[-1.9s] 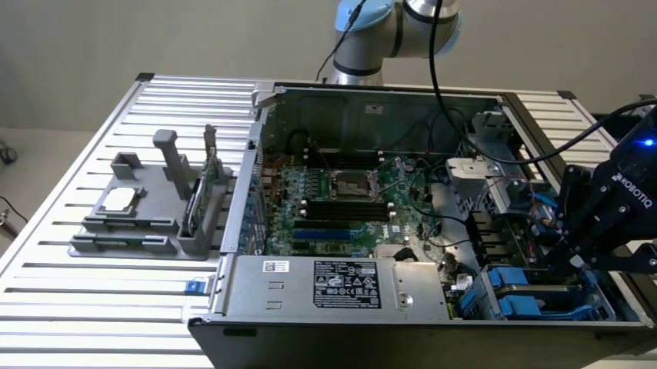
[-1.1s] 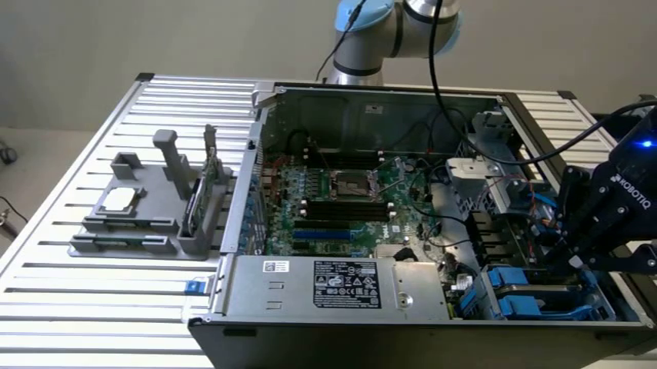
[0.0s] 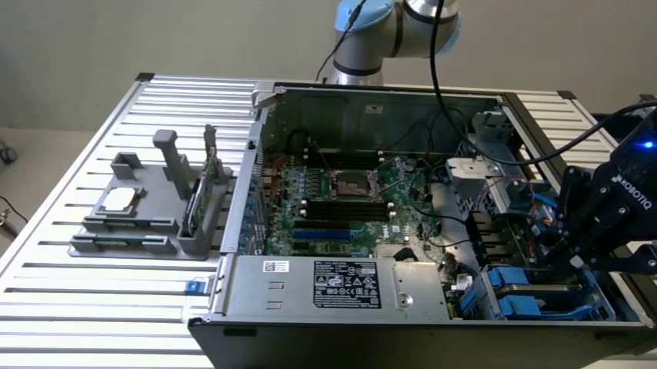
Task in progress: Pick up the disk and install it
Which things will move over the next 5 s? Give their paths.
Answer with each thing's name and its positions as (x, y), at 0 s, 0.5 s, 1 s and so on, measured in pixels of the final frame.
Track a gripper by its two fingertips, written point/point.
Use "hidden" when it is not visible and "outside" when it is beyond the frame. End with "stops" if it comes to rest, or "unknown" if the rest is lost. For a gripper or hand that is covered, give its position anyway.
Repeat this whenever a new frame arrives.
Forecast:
black Robotiq gripper: (544, 258)/(552, 274) (544, 259)/(551, 275) (543, 260)/(550, 276) (543, 260)/(550, 276) (540, 254)/(551, 278) (539, 246)/(554, 278) (546, 241)/(560, 270) (553, 236)/(567, 262) (560, 231)/(574, 254) (560, 227)/(574, 248) (551, 224)/(566, 245)

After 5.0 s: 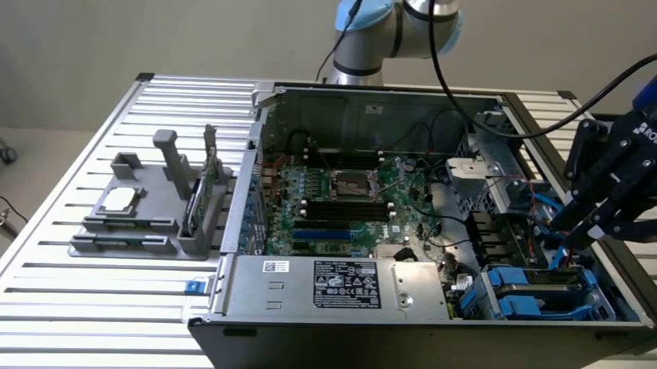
black Robotiq gripper: (551, 224)/(566, 245) (544, 226)/(555, 246) (540, 228)/(549, 246) (538, 228)/(548, 246) (537, 228)/(546, 247) (536, 229)/(545, 247) (533, 229)/(544, 247) (532, 230)/(542, 247) (531, 232)/(539, 246) stops

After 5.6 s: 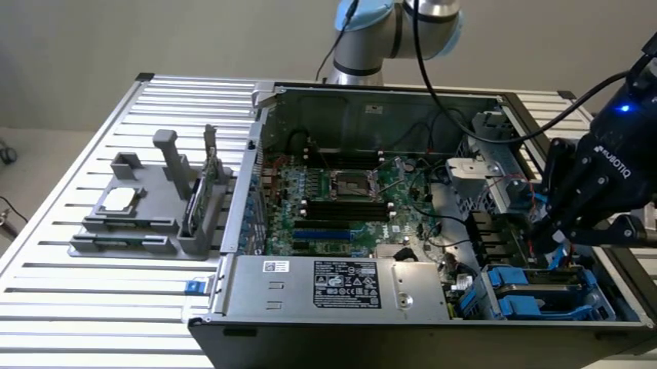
black Robotiq gripper: (527, 236)/(535, 250) (528, 241)/(536, 255) (530, 244)/(537, 259) (532, 247)/(539, 262) (532, 250)/(539, 265) (532, 253)/(540, 268) (533, 256)/(540, 271) stops

